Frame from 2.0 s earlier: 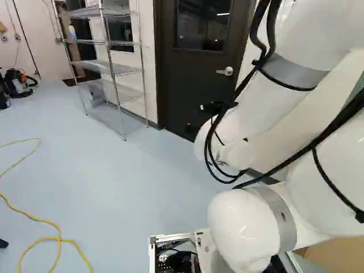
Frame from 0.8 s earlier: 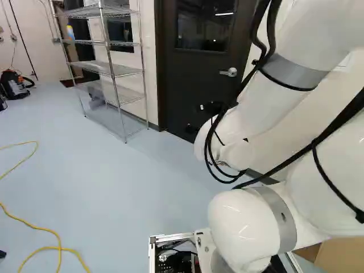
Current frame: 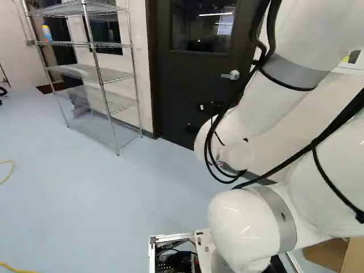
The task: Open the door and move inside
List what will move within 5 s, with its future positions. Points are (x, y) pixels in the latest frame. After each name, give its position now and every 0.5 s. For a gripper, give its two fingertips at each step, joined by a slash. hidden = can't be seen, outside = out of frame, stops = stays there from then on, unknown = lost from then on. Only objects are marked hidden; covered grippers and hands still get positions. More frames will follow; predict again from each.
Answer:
dark door with window and lever handle: (199, 69) (187, 73) (174, 77) (160, 80) (145, 84) (130, 88) (130, 91) stops
robot's right gripper: (188, 124)/(213, 123) (188, 124)/(213, 123) (188, 124)/(213, 123) (188, 124)/(213, 123) (188, 124)/(213, 123) (188, 124)/(213, 123) (188, 124)/(213, 123) (188, 124)/(213, 122) (188, 122)/(212, 121) (188, 115)/(212, 114) (187, 107)/(212, 106)

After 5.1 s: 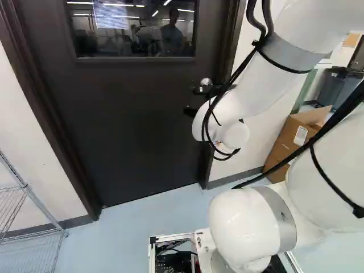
robot's right gripper: (187, 105)/(212, 105) (187, 97)/(211, 97) (187, 89)/(211, 89) (184, 81)/(209, 80) (183, 78)/(207, 75) (183, 79)/(206, 77) (182, 85)/(204, 83) (182, 91)/(203, 89) (181, 97)/(202, 95) (179, 100)/(198, 98) (175, 102)/(194, 99)

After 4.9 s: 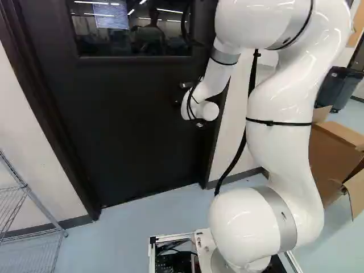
dark door with window and lever handle: (129, 90) (127, 89) (124, 88) (121, 87) stops
robot's right gripper: (176, 102)/(194, 100) (173, 100)/(191, 97) (171, 97)/(188, 95) (169, 95)/(186, 93) (168, 93)/(184, 91) (168, 93)/(184, 91) (170, 95)/(186, 93) (172, 97)/(189, 95) (173, 99)/(192, 98) (175, 101)/(194, 101) (176, 105)/(196, 104)

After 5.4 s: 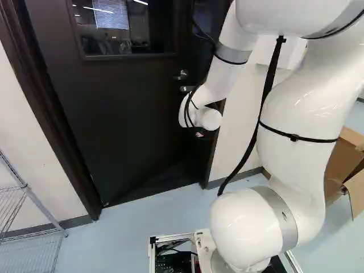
dark door with window and lever handle: (119, 87) (119, 87) (119, 87) (119, 87) (118, 88) (111, 90) (104, 93) (97, 96) (92, 100) (95, 102) (98, 105)

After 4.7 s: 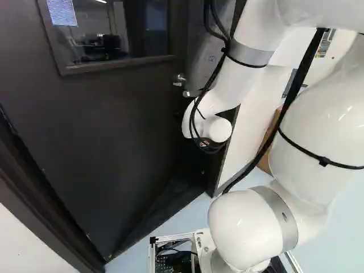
dark door with window and lever handle: (97, 102) (99, 106) (97, 111) (97, 111) (97, 111) (97, 111) (97, 111) (96, 111) (93, 111) (90, 110) (86, 110)
robot's right gripper: (178, 113)/(200, 112) (178, 113)/(200, 112) (178, 113)/(200, 112) (178, 113)/(200, 112) (177, 112)/(199, 111) (174, 111)/(196, 109) (170, 109)/(191, 107) (164, 109)/(185, 106) (158, 108)/(179, 105) (152, 108)/(172, 104) (145, 107)/(165, 103)

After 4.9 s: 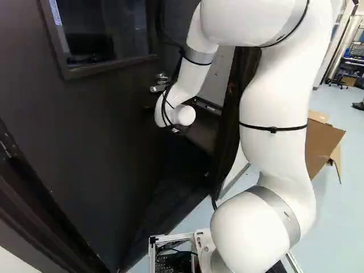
dark door with window and lever handle: (87, 110) (84, 110) (80, 110) (76, 110) (73, 110) (68, 110) (64, 111) (61, 111) (61, 111) (58, 112) (55, 113)
robot's right gripper: (147, 107)/(167, 103) (139, 107)/(159, 102) (130, 107)/(151, 102) (122, 108)/(142, 102) (113, 109)/(134, 102) (103, 110)/(125, 103) (95, 112)/(118, 104) (94, 112)/(116, 104) (89, 113)/(112, 104) (83, 115)/(105, 105) (76, 116)/(99, 106)

